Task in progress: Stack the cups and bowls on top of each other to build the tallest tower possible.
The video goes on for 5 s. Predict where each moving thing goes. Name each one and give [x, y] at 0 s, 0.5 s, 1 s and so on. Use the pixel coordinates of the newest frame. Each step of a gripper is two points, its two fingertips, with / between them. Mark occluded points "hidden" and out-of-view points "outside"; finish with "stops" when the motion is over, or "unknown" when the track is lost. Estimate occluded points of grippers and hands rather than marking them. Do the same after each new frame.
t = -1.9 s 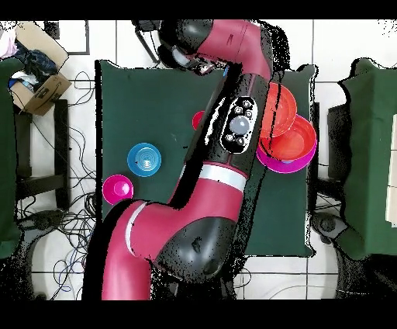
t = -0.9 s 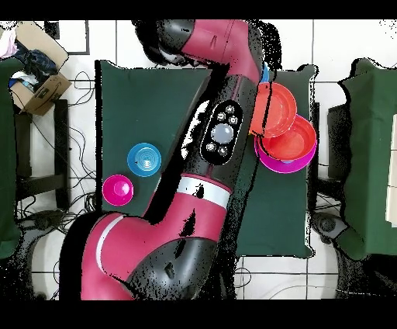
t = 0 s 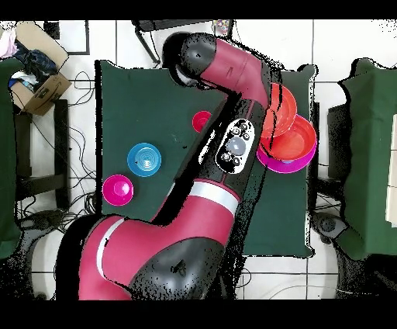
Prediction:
small red cup: [203, 122] [203, 122] [203, 122] [203, 122] [203, 122] [203, 122] [203, 122] [203, 122] [203, 122] [205, 119] [206, 114]
gripper: [203, 71]/[210, 83] [204, 83]/[211, 94] [201, 87]/[207, 98] [196, 95]/[202, 105] [188, 106]/[194, 116] [188, 108]/[194, 117] [190, 107]/[197, 116] [195, 112]/[202, 120] [198, 112]/[205, 120] [198, 103]/[205, 112] [202, 105]/[202, 105]

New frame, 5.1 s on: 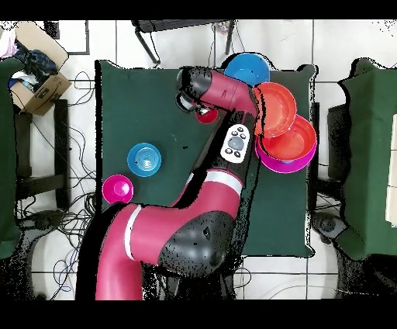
small red cup: [206, 113] [209, 111] [216, 100] [229, 82] [243, 78] [264, 81] [279, 84] [276, 81] [272, 80] [269, 88] [268, 100]
gripper: [202, 105]/[202, 105] [205, 103]/[205, 103] [211, 96]/[211, 96] [224, 73]/[224, 73] [235, 67]/[235, 67] [259, 76]/[259, 76] [273, 78]/[273, 78] [269, 73]/[269, 73] [263, 72]/[263, 72] [259, 81]/[259, 81] [261, 92]/[261, 92]

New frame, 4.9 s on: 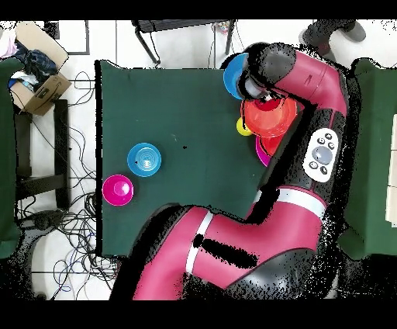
gripper: [260, 90]/[260, 90] [263, 97]/[263, 97] [259, 94]/[267, 103] [259, 92]/[268, 102] [253, 89]/[262, 98] [244, 63]/[254, 72] [225, 47]/[237, 54] [216, 59]/[228, 63] [216, 65]/[228, 69] [216, 66]/[228, 69] [215, 71]/[227, 73]

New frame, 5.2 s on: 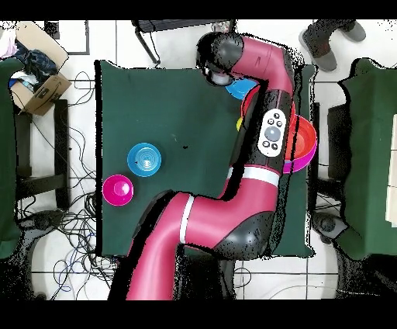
large blue bowl: [247, 77] [247, 77] [247, 77] [247, 77] [247, 77] [248, 77] [248, 78] [246, 77] [234, 72] [219, 62] [212, 63]
gripper: [215, 73]/[227, 75] [217, 69]/[229, 71] [219, 71]/[231, 73] [221, 74]/[232, 76] [220, 79]/[232, 80] [228, 77]/[229, 77] [230, 74]/[230, 74] [228, 73]/[228, 73] [216, 65]/[216, 65] [196, 50]/[196, 50] [187, 52]/[187, 52]

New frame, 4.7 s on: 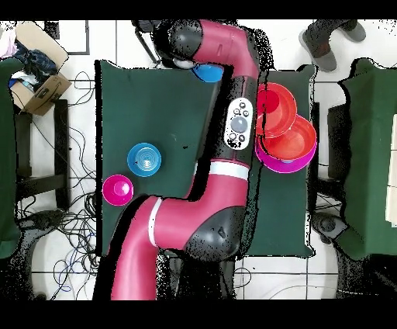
large blue bowl: [212, 58] [212, 66] [221, 70] hidden [267, 65] hidden hidden [283, 76] [287, 82] [274, 88] [267, 90]
gripper: [190, 48]/[190, 48] [192, 58]/[192, 58] [202, 67]/[202, 67] [211, 68]/[211, 68] [232, 64]/[232, 64] [243, 63]/[243, 63] [249, 67]/[249, 67] [263, 66]/[263, 66] [266, 71]/[266, 71] [258, 74]/[258, 74] [249, 77]/[249, 77]

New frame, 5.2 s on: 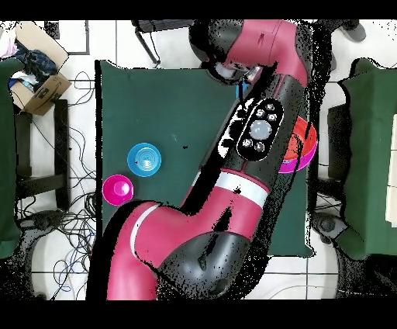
large blue bowl: [265, 90] hidden hidden hidden hidden hidden [275, 97] [281, 96] hidden hidden [283, 96]
gripper: [250, 77]/[250, 77] [256, 82]/[256, 82] [257, 85]/[257, 85] [257, 87]/[257, 87] [257, 90]/[257, 90] [256, 89]/[256, 89] [257, 87]/[257, 87] [261, 89]/[261, 89] stops

